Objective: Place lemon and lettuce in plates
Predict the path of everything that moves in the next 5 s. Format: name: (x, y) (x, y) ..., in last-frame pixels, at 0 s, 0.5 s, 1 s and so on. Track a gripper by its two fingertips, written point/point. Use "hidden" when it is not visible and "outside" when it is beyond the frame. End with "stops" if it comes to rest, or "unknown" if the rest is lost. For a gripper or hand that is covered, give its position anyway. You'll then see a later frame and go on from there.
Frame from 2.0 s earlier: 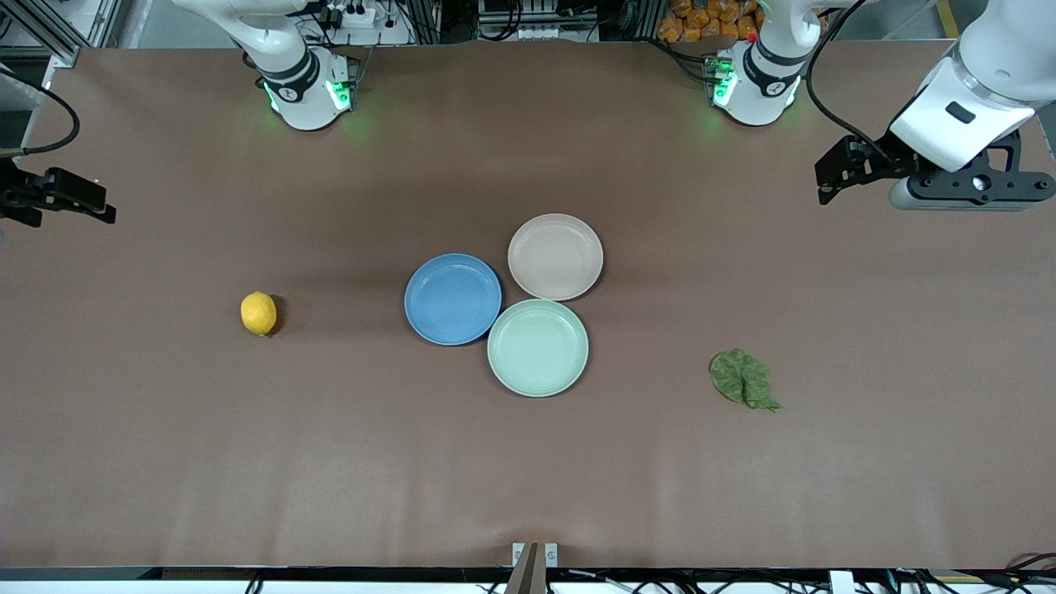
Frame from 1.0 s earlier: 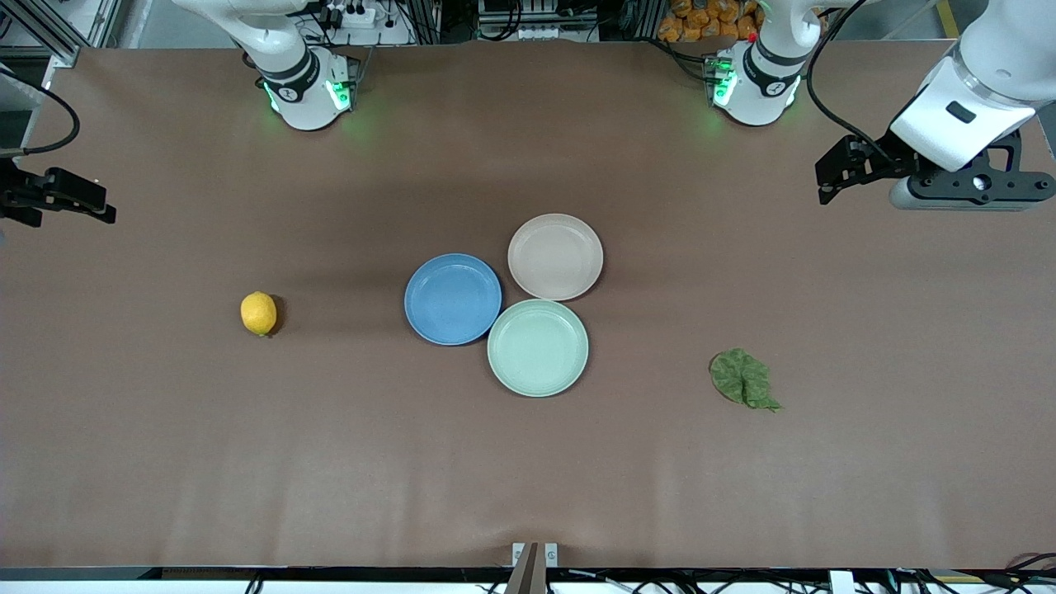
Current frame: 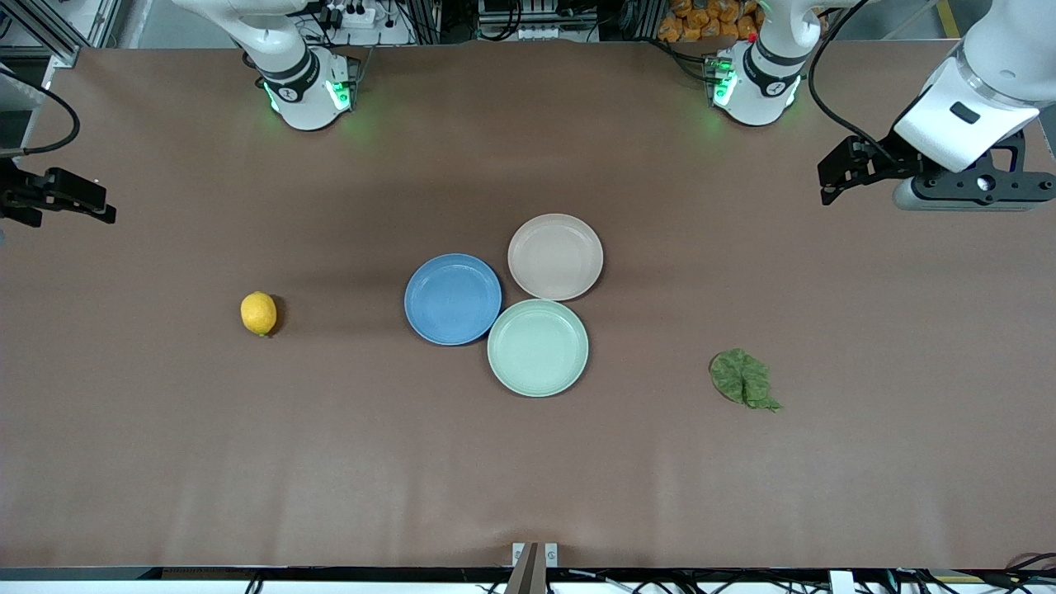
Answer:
robot's left gripper: (826, 200)/(897, 202) (825, 200)/(895, 202) (825, 200)/(895, 202) (825, 200)/(895, 202) (824, 201)/(895, 203) (822, 205)/(892, 207) (799, 258)/(863, 261) (772, 310)/(830, 312) (761, 347)/(813, 346) (754, 365)/(802, 363) (742, 379)/(787, 376)
robot's right gripper: (45, 220)/(112, 217) (45, 220)/(112, 217) (45, 221)/(112, 217) (45, 220)/(112, 217) (45, 220)/(112, 217) (44, 220)/(111, 217) (44, 220)/(112, 217) (47, 221)/(113, 219) (74, 247)/(136, 244) (106, 267)/(164, 265) (131, 282)/(185, 280)

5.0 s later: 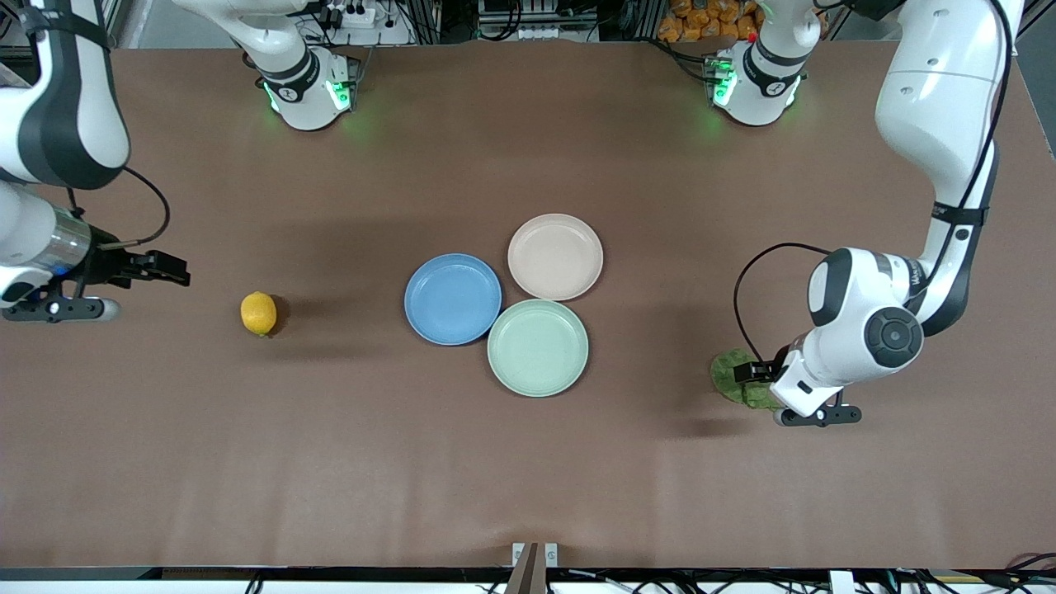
green lettuce leaf: (744, 380) (744, 380) (744, 380) (745, 380) (748, 378) (747, 373) (738, 357) (733, 346) hidden hidden (578, 241)
robot's left gripper: (742, 379)/(787, 376) (739, 386)/(782, 379) (724, 385)/(766, 377) (725, 384)/(759, 380) (738, 386)/(741, 385) (737, 389)/(739, 389) (729, 377)/(731, 377) (714, 338)/(716, 338) (660, 301)/(663, 301) (610, 270)/(612, 270) (575, 240)/(577, 240)
robot's right gripper: (131, 282)/(185, 280) (156, 294)/(206, 292) (185, 303)/(232, 300) (209, 307)/(254, 305) (225, 315)/(268, 312) (232, 317)/(274, 315) (237, 321)/(279, 318) (240, 321)/(281, 318) (249, 322)/(276, 320) stops

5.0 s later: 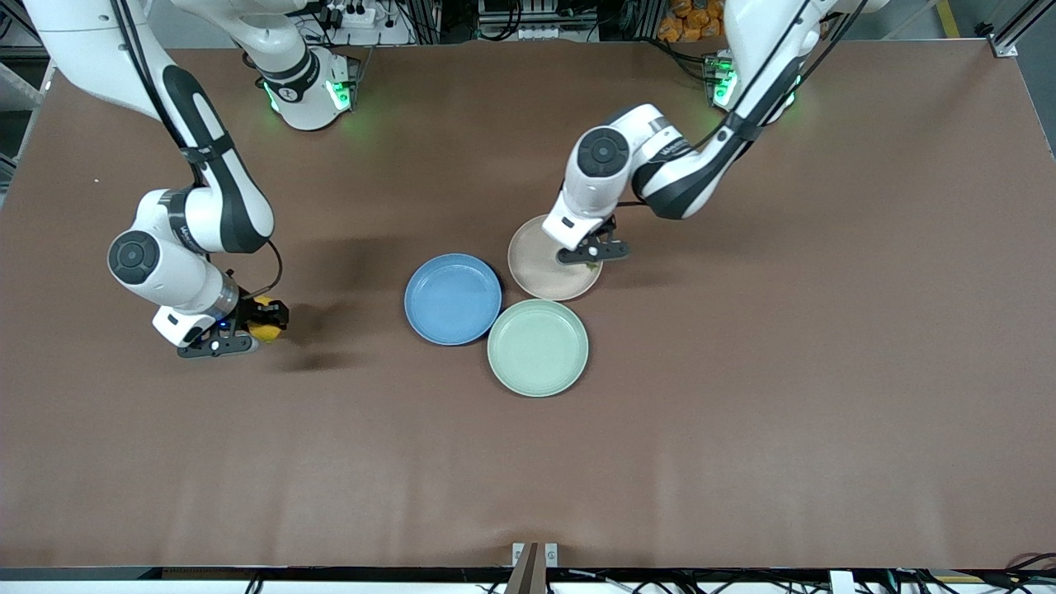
yellow lemon: (264, 320) (311, 317) (368, 303) (406, 291) (429, 289) (441, 290) stops
robot's left gripper: (574, 239)/(576, 239) (559, 234)/(566, 233) (547, 242)/(583, 237) (574, 292)/(617, 284) (627, 336)/(672, 326) (676, 344)/(722, 336) (715, 333)/(761, 323) (732, 295)/(778, 287) (757, 279)/(807, 272) (785, 288)/(841, 281) (801, 242)/(867, 247)
robot's right gripper: (254, 329)/(282, 325) (295, 328)/(324, 326) (356, 310)/(384, 310) (395, 293)/(424, 295) (417, 294)/(444, 297) (430, 295)/(456, 298) (424, 297)/(464, 302) (412, 302)/(455, 310) (361, 311)/(408, 316) (292, 315)/(343, 318) (212, 314)/(268, 315)

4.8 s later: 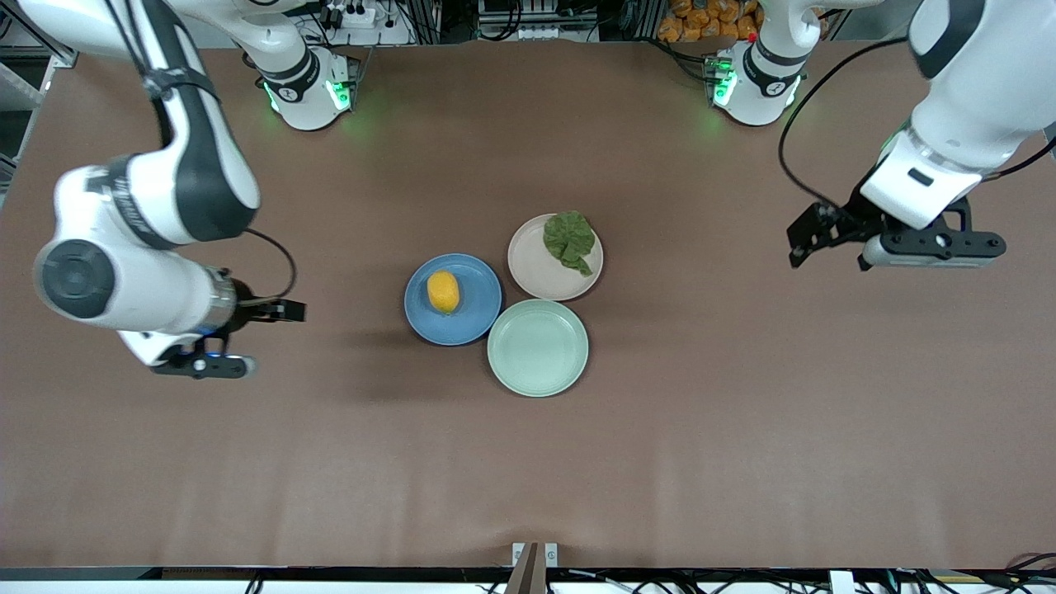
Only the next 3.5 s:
robot's left gripper: (794, 262)/(857, 265) (812, 214)/(880, 222) (826, 196)/(897, 203) (834, 195)/(906, 201) stops
robot's right gripper: (243, 312)/(297, 314) (181, 301)/(240, 302) (161, 270)/(223, 271) (159, 251)/(221, 252) (161, 234)/(222, 235) (118, 227)/(182, 226) (76, 221)/(145, 221) (77, 212)/(143, 212)

